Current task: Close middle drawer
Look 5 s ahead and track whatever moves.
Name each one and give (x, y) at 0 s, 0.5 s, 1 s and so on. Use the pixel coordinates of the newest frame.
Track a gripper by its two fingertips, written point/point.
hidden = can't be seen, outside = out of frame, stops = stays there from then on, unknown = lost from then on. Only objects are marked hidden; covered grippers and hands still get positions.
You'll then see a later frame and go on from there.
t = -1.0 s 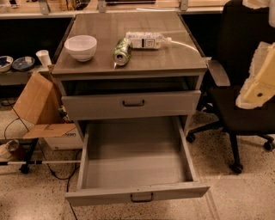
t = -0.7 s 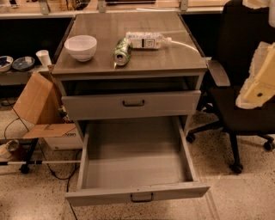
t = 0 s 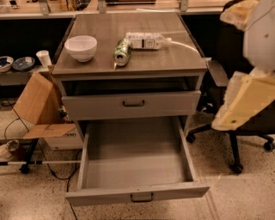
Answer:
white gripper with yellow fingers: (214, 127)/(222, 17) (189, 139)/(199, 36) (134, 155)/(143, 87) (109, 166)/(113, 144) (104, 164)/(107, 155) (102, 165)/(105, 158) (102, 178)/(105, 170) (102, 192)/(104, 184) (97, 201)/(100, 192) (92, 204)/(95, 195) (91, 201)/(94, 192)

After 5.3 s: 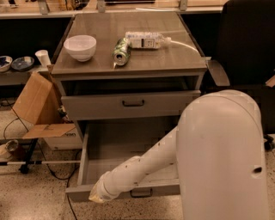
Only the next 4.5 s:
grey drawer with black handle: (135, 158) (135, 153) (135, 138) (135, 131) (135, 128) (135, 128) (135, 128) (135, 126) (134, 120) (134, 115)
white gripper with yellow fingers: (90, 199)/(93, 190) (90, 199)/(94, 183) (91, 201)/(99, 165) (90, 189)/(98, 156) (92, 178)/(99, 153) (96, 168)/(101, 152) (100, 158)/(102, 152) (100, 157)/(103, 148) (98, 161)/(105, 138) (96, 164)/(106, 132)

